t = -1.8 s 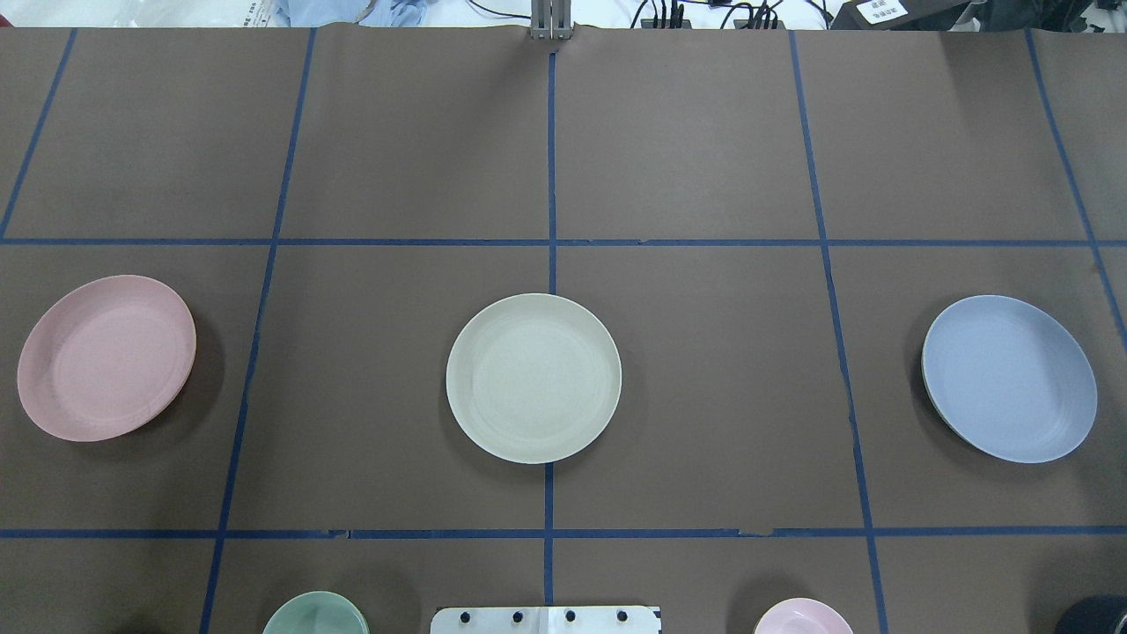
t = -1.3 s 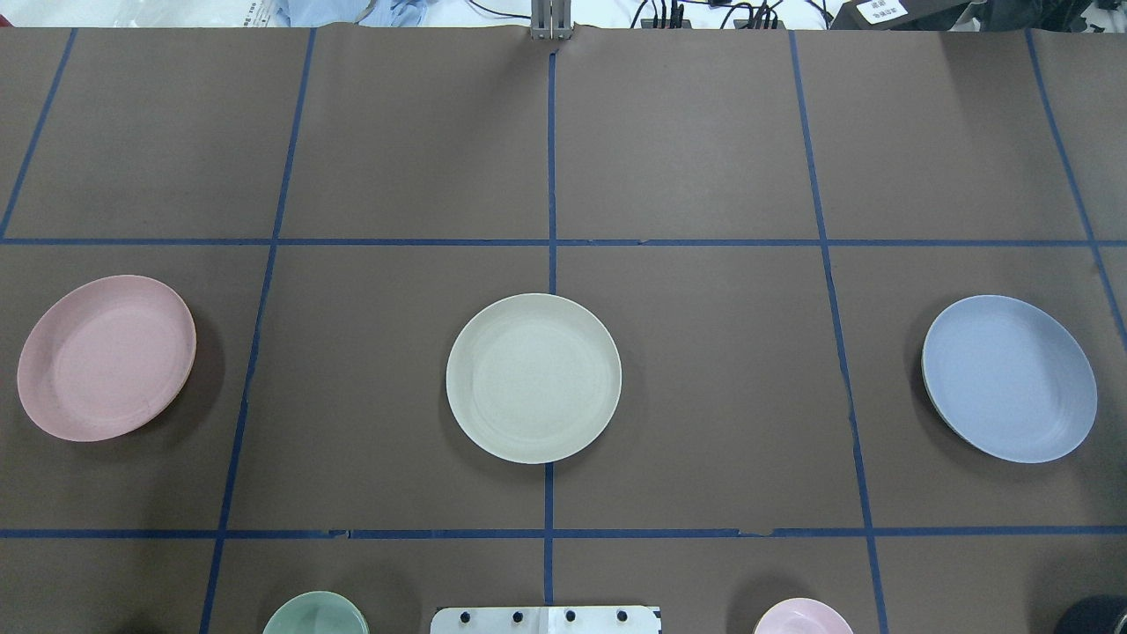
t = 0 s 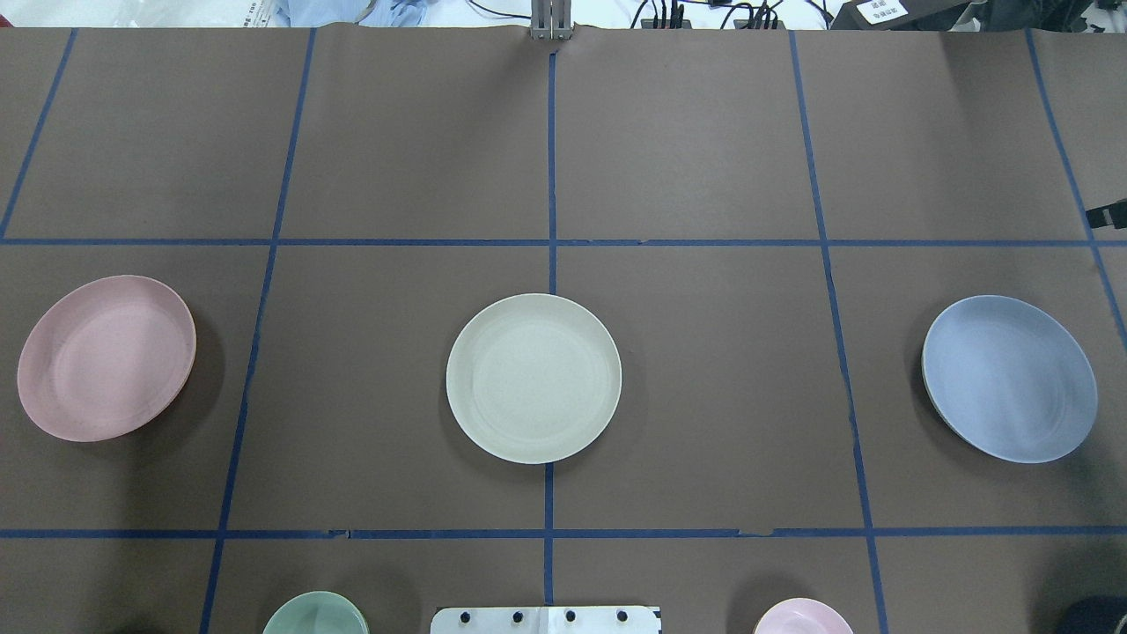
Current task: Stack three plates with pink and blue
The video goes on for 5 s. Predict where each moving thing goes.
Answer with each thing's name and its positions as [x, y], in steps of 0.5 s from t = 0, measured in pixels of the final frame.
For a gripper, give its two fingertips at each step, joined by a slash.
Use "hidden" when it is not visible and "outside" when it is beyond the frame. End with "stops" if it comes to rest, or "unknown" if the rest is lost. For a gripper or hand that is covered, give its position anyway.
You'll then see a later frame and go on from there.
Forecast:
pink plate: [106, 358] [106, 358] [106, 358] [106, 358] [111, 360] [141, 358] [228, 321] [373, 307] [502, 338] [534, 361] [534, 369]
robot's left gripper: outside outside outside/[22, 312] [19, 322]/[57, 333] [39, 335]/[66, 344] [65, 340]/[70, 341] [134, 303]/[137, 304] [304, 282]/[307, 282] [428, 318]/[431, 318] [454, 344]/[457, 344] [406, 324]/[444, 328]
robot's right gripper: [1095, 221]/outside [1061, 229]/[1119, 210] [1061, 231]/[1120, 213] [1062, 232]/[1120, 214] [1062, 233]/[1120, 214] [1062, 233]/[1120, 215] [1065, 237]/[1123, 218] stops

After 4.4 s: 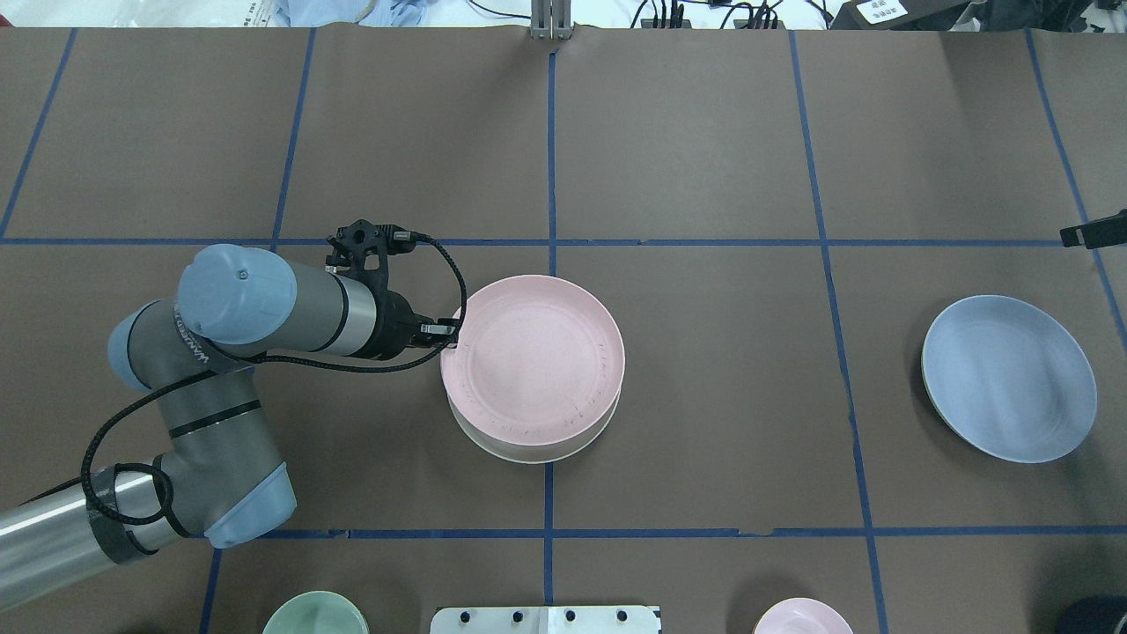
blue plate: [1009, 379] [1009, 379] [1009, 379] [1009, 379] [1009, 379] [1009, 379] [999, 390] [920, 343] [798, 276] [702, 305] [611, 351]
robot's left gripper: [451, 339]/[454, 339] [435, 339]/[456, 341] [269, 259]/[321, 280] [73, 202]/[121, 243] [53, 199]/[100, 242] [52, 198]/[100, 241] [52, 198]/[100, 241] [33, 190]/[83, 231] outside outside outside
robot's right gripper: [1066, 239]/[1124, 220] [1066, 240]/[1124, 221] [1053, 272]/[1110, 258] [1068, 344]/[1124, 332] [1062, 375]/[1109, 363] [1067, 382]/[1094, 375] [1068, 373]/[1074, 371] [1000, 321]/[1003, 320] [878, 255]/[881, 255] [735, 283]/[738, 283] [644, 351]/[648, 351]

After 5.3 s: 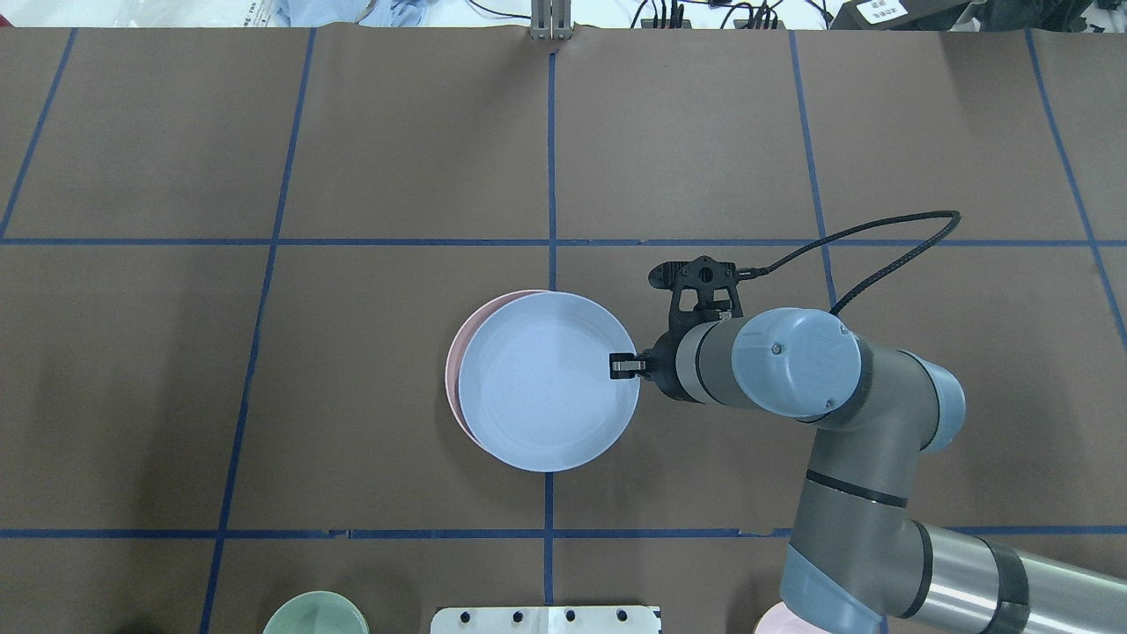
robot's right gripper: [631, 367]/[639, 367] [606, 344]/[656, 344] [720, 244]/[790, 237] [939, 177]/[1005, 153] outside outside outside outside outside stops

